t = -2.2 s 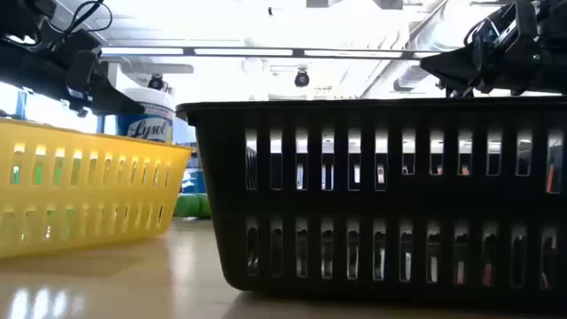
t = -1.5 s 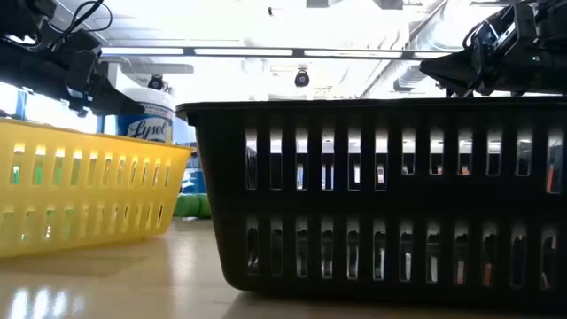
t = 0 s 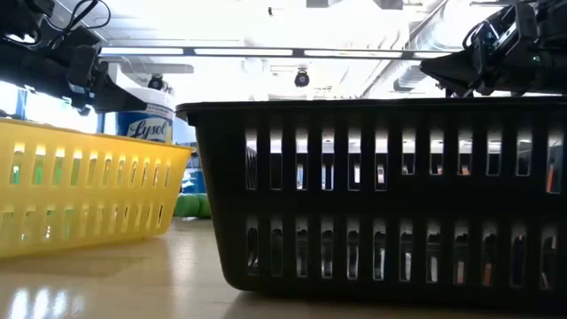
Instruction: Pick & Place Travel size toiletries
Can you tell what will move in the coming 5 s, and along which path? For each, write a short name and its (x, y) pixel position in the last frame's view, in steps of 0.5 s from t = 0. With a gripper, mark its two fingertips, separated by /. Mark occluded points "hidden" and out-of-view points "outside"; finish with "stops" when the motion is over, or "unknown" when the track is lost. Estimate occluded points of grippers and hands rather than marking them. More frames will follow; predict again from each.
robot's left gripper: (146, 110)/(146, 110) (146, 109)/(146, 109) (146, 108)/(146, 108) (147, 103)/(147, 103) (152, 79)/(152, 79) (151, 89)/(151, 89) (154, 56)/(154, 56) stops
robot's right gripper: (420, 68)/(420, 68) (420, 63)/(420, 63) (422, 53)/(422, 53) (417, 66)/(417, 66) (415, 73)/(415, 73) (404, 54)/(404, 54) (361, 40)/(361, 40) (329, 63)/(329, 63) (302, 68)/(302, 69) (297, 122)/(298, 123) (303, 141)/(310, 148)

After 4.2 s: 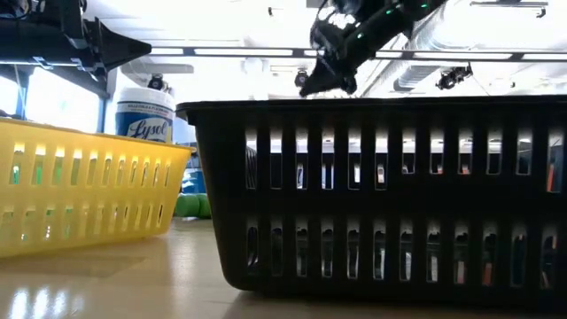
small green bottle: hidden hidden hidden hidden hidden hidden (305, 105) (342, 23) (393, 3) (430, 22) (436, 45)
robot's left gripper: (153, 49)/(153, 49) (154, 52)/(154, 52) (154, 54)/(154, 54) (154, 53)/(154, 53) (154, 53)/(154, 53) (154, 53)/(154, 53) (154, 54)/(154, 54) (154, 54)/(154, 54) (154, 54)/(154, 54) (154, 60)/(154, 60) (154, 63)/(154, 63)
robot's right gripper: (300, 95)/(300, 95) (300, 128)/(303, 132) (304, 165)/(311, 169) (313, 199)/(320, 200) (317, 215)/(322, 214) (301, 197)/(304, 197) (295, 131)/(297, 135) outside/(326, 8) outside (424, 14)/(419, 26) (430, 37)/(425, 47)

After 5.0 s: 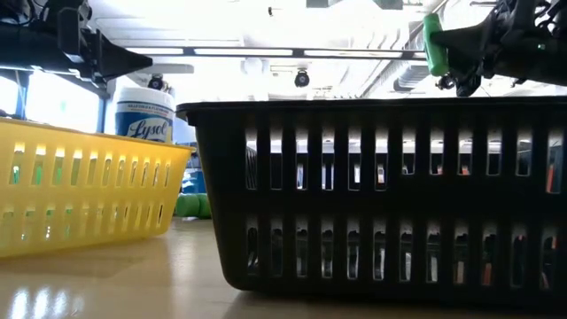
small green bottle: (436, 45) (420, 47) (404, 49) (358, 62) (291, 82) (234, 102) hidden hidden hidden hidden hidden
robot's left gripper: (154, 63)/(154, 63) (154, 58)/(154, 58) (153, 49)/(153, 49) stops
robot's right gripper: (430, 37)/(425, 47) (428, 45)/(423, 54) (411, 40)/(408, 51) (337, 43)/(336, 52) (260, 62)/(263, 69) (227, 99)/(232, 105) (207, 142)/(214, 146) (206, 160)/(213, 165) (205, 161)/(214, 166) (201, 166)/(214, 173) (208, 93)/(215, 100)

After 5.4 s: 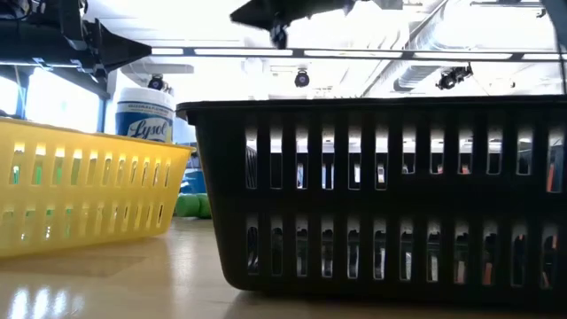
robot's left gripper: (153, 51)/(153, 51) (153, 50)/(153, 50) (153, 50)/(153, 50) (153, 49)/(153, 49) (153, 48)/(153, 48) (153, 45)/(153, 45) outside (253, 64)/(253, 64) (244, 120)/(242, 118) (229, 173)/(220, 172) (228, 200)/(217, 201)
robot's right gripper: (233, 10)/(233, 10) outside outside (427, 8)/(427, 8) (427, 46)/(427, 46) (427, 47)/(427, 47) (427, 46)/(427, 47) (428, 46)/(428, 46) (432, 42)/(432, 42) stops

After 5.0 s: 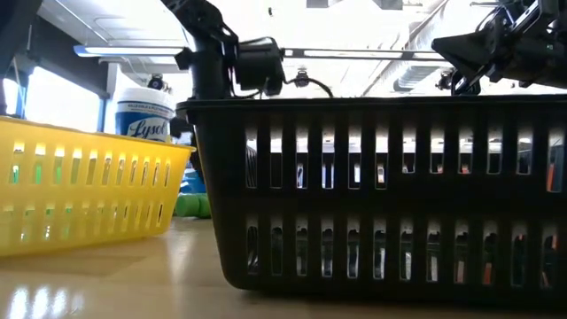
toothbrush in clear wrapper: hidden hidden hidden (226, 171) (224, 110) (184, 59) (140, 51) (122, 55) (121, 50) (122, 44) (114, 60)
robot's left gripper: (228, 200)/(217, 201) (226, 219)/(215, 222) (221, 220)/(221, 221) (224, 189)/(223, 189) (242, 103)/(242, 102) (198, 50)/(197, 49) (153, 35)/(152, 34) (133, 38)/(132, 37) (134, 33)/(133, 32) (154, 32)/(153, 31) (133, 55)/(132, 55)

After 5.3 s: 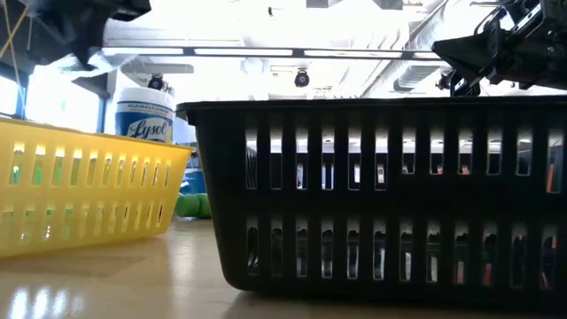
toothbrush in clear wrapper: (90, 63) (87, 61) (82, 74) (76, 91) (70, 108) (78, 127) (70, 132) (68, 174) (68, 186) stops
robot's left gripper: (96, 71)/(94, 71) (86, 77)/(83, 77) (135, 98)/(133, 99) (91, 123)/(88, 123) (91, 131)/(82, 133) (85, 140)/(75, 140) (80, 140)/(68, 140) (87, 147)/(30, 147) (112, 57)/(74, 53) outside (152, 39)/(152, 39)
robot's right gripper: (434, 48)/(433, 48) (436, 35)/(436, 35) (438, 32)/(437, 32) (437, 33)/(437, 33) (438, 30)/(438, 30) (438, 30)/(438, 30) (440, 29)/(440, 29) (439, 29)/(439, 29) (440, 28)/(440, 28) (443, 24)/(443, 24) (436, 32)/(436, 32)

